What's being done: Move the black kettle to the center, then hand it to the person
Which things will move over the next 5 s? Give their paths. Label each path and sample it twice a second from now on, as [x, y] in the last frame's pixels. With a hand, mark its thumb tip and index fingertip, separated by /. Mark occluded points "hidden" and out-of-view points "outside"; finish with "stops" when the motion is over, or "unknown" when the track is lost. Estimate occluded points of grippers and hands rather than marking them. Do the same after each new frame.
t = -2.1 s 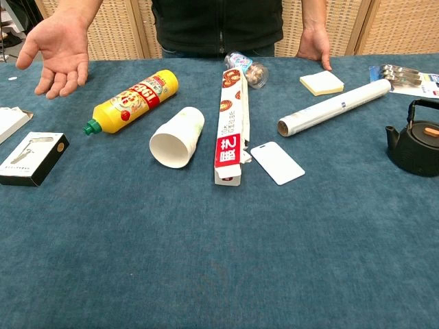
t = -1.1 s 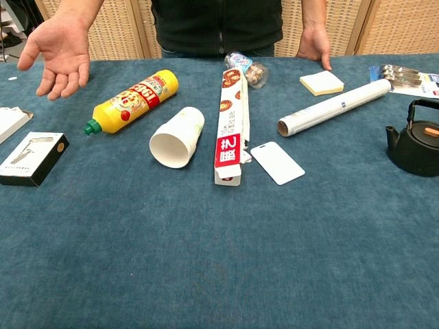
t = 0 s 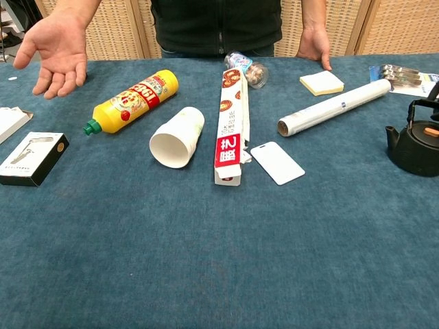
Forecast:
black kettle: [420, 142] [404, 132] [360, 104] [271, 103] [167, 137] [179, 184] [191, 204] stops
left robot hand: outside outside outside outside outside outside outside outside outside [39, 189]/[97, 82] [114, 244]/[186, 150]
right robot hand: [432, 117]/[429, 100] [421, 96]/[422, 90] [382, 63]/[381, 56] [284, 50]/[285, 40] [169, 86]/[169, 78] [151, 153]/[147, 139] [190, 182]/[169, 133] [224, 180]/[178, 92] outside outside outside

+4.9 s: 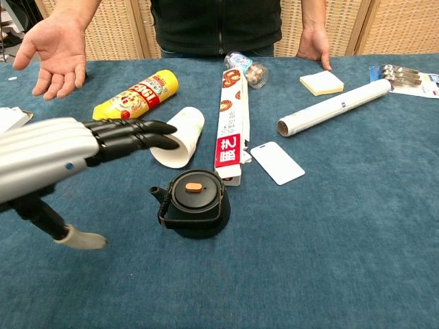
black kettle: [194, 204] [194, 204] [194, 204] [188, 202] [175, 194] [131, 122] [62, 58] [23, 38] [20, 39] [31, 51] [32, 55]
left robot hand: [105, 243]/[178, 145] [152, 247]/[217, 168] [191, 230]/[230, 192] [189, 191]/[207, 184] [165, 153]/[178, 151] [108, 54]/[121, 59] outside outside outside outside outside
human hand on the left: [16, 67]/[36, 94] [16, 68]/[35, 94] [17, 68]/[36, 95] [18, 67]/[36, 94] [18, 67]/[36, 94] [17, 67]/[36, 93] [16, 66]/[34, 92] [13, 59]/[26, 88] [11, 49]/[15, 79] [17, 48]/[21, 81] [16, 49]/[23, 83]

